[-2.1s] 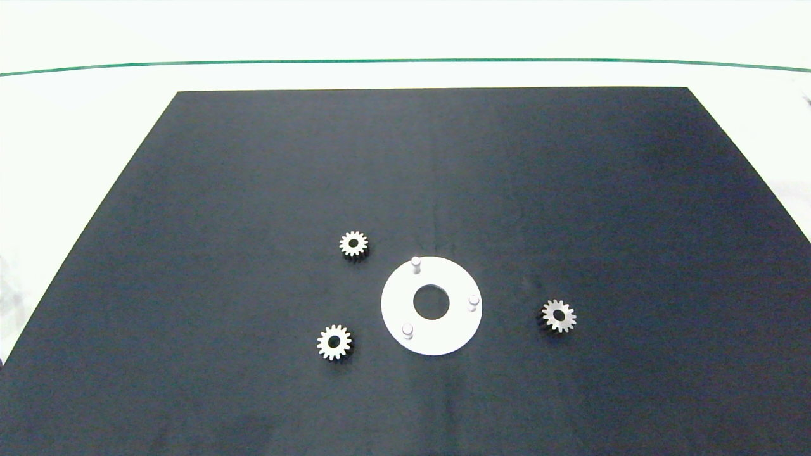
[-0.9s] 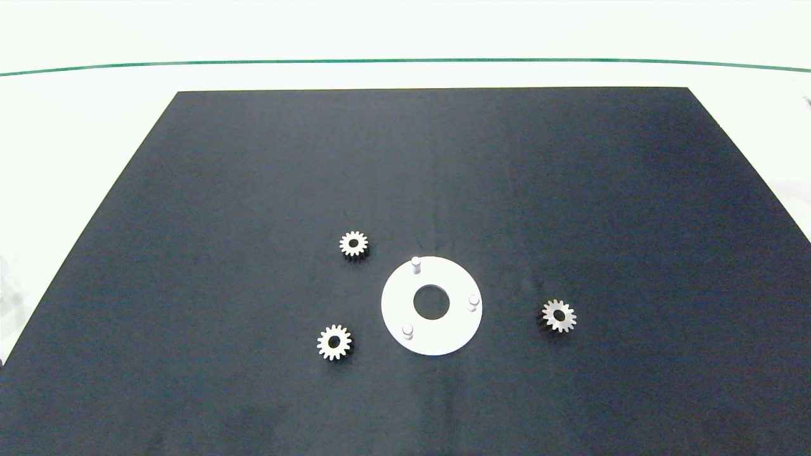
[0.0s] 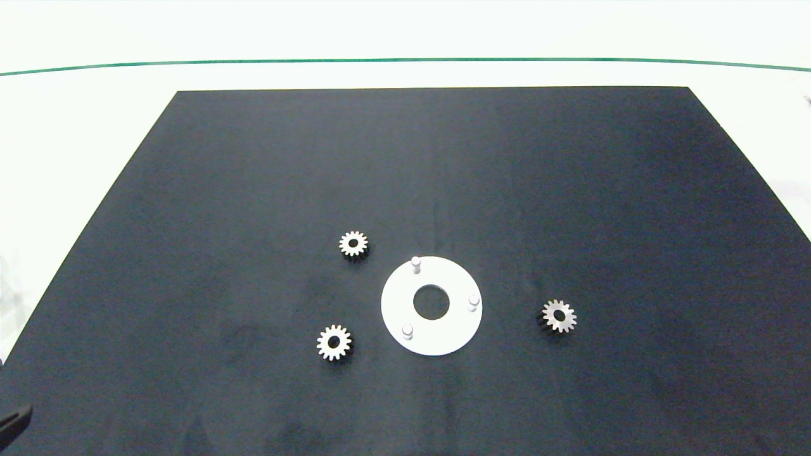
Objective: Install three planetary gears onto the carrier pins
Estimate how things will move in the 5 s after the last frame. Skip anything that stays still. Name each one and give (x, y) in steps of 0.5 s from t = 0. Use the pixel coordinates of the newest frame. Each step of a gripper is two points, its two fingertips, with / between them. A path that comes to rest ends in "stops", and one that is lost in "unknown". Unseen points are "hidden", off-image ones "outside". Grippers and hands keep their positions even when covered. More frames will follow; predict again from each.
small silver gear: (559, 317) (559, 317) (559, 317) (559, 317) (559, 317) (559, 317) (558, 317) (557, 316) (555, 314) (549, 307) (534, 297)
robot's left gripper: outside/(20, 409) outside/(93, 315) (7, 272)/(106, 300) (1, 275)/(101, 305) outside/(98, 307) (1, 280)/(100, 314) (0, 280)/(100, 313) outside/(97, 310) stops
robot's right gripper: outside (714, 342)/(784, 299) (596, 334)/(643, 282) (550, 326)/(591, 275) (538, 336)/(575, 285) (541, 334)/(572, 291) (543, 331)/(569, 296) (546, 330)/(565, 303) (549, 326)/(563, 307) (551, 320)/(559, 309) (532, 300)/(538, 290)

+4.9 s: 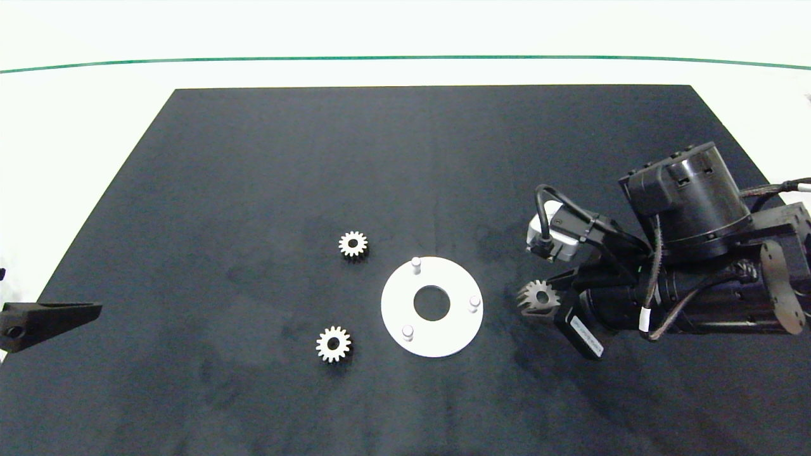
small silver gear: (539, 299) (508, 283) (489, 295) (482, 296) (478, 296) (474, 296) (473, 299) (474, 303) stops
robot's right gripper: (536, 303)/(542, 293) (506, 285)/(513, 274) (488, 297)/(494, 287) (480, 300)/(486, 290) (478, 301)/(484, 291) (472, 298)/(478, 288) (472, 301)/(478, 291) (475, 303)/(481, 293) (459, 332)/(495, 272) (463, 333)/(499, 272) (524, 355)/(562, 285)

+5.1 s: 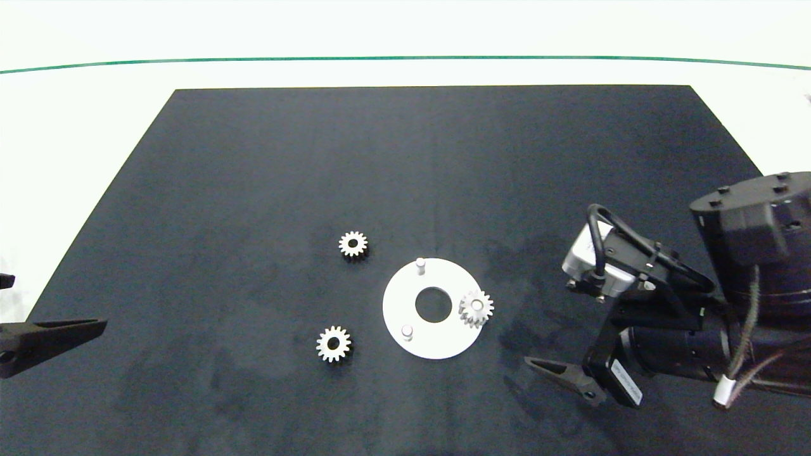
robot's left gripper: (4, 284)/(100, 326) (25, 289)/(114, 336) (103, 313)/(174, 366) (166, 315)/(235, 359) (188, 334)/(252, 384) (209, 331)/(272, 383) (248, 311)/(304, 374) (260, 311)/(316, 373) (280, 315)/(333, 377) (315, 317)/(366, 380) (316, 316)/(362, 371)
robot's right gripper: (529, 354)/(569, 285) (562, 356)/(607, 285) (570, 355)/(615, 281) (570, 361)/(615, 285) (574, 373)/(617, 290) (585, 371)/(629, 285) (607, 398)/(644, 300) (616, 400)/(654, 299) (625, 397)/(663, 295) stops

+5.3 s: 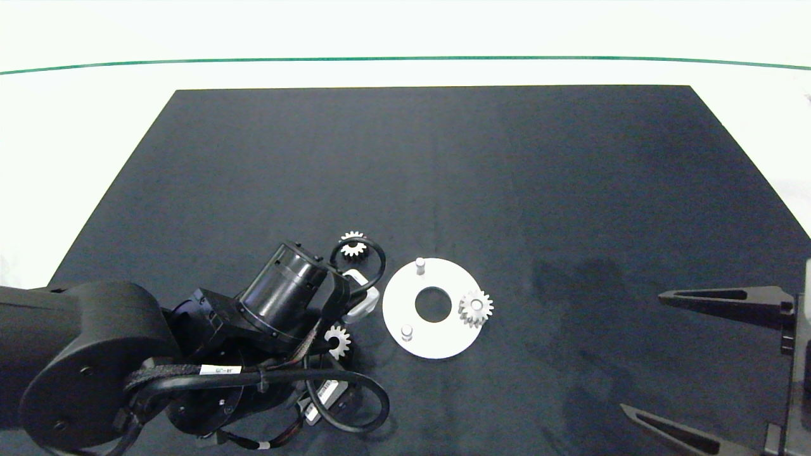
small silver gear: (333, 343) (334, 343) (335, 342) (339, 345) (336, 347) (355, 336) (389, 329) (397, 327) (401, 326) stops
robot's left gripper: (311, 332)/(351, 382) (312, 332)/(348, 371) (321, 333)/(349, 362) (332, 341)/(352, 362) (333, 349)/(344, 361) (350, 332)/(361, 343) (382, 323)/(393, 335) (397, 325)/(408, 337) (397, 328)/(407, 339) (401, 324)/(412, 336) (404, 323)/(414, 335)
robot's right gripper: (627, 399)/(665, 296) (624, 400)/(662, 297) (625, 402)/(662, 298) (624, 402)/(661, 299) (623, 403)/(661, 299) (636, 399)/(674, 293) (649, 395)/(688, 287) (688, 386)/(729, 270) stops

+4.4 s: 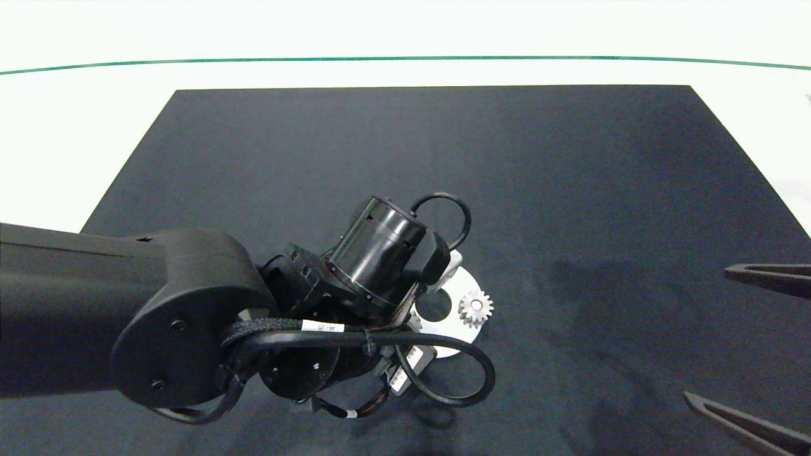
robot's left gripper: (401, 323)/(412, 335) (403, 322)/(414, 334) (383, 303)/(438, 363) (354, 289)/(415, 342) (314, 241)/(383, 271) (316, 232)/(385, 259) (345, 225)/(410, 251) (349, 221)/(409, 248) (321, 215)/(379, 241) (316, 219)/(375, 244) (320, 228)/(378, 254)
robot's right gripper: (690, 387)/(731, 270) (690, 387)/(731, 270) (695, 386)/(736, 269) (705, 380)/(746, 263) (714, 386)/(755, 267) (707, 386)/(748, 269) (702, 382)/(744, 267) stops

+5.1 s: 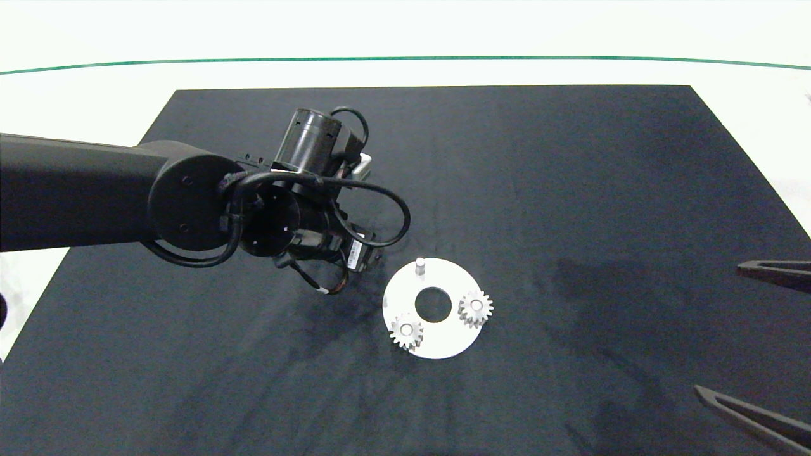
robot's left gripper: (321, 228)/(379, 254) (325, 231)/(382, 258) (335, 232)/(387, 257) (344, 232)/(387, 252) (347, 236)/(383, 252) (351, 240)/(378, 251) (355, 240)/(373, 248) (356, 231)/(366, 235) (402, 236)/(412, 242) (426, 240)/(436, 247) (415, 246)/(425, 252)
robot's right gripper: (701, 380)/(744, 267) (703, 380)/(746, 266) (705, 380)/(748, 265) (708, 380)/(750, 265) (710, 379)/(753, 264) (712, 379)/(755, 263) (718, 377)/(761, 261) (719, 376)/(762, 260) (735, 374)/(778, 254) (747, 375)/(790, 251) (748, 375)/(790, 251)

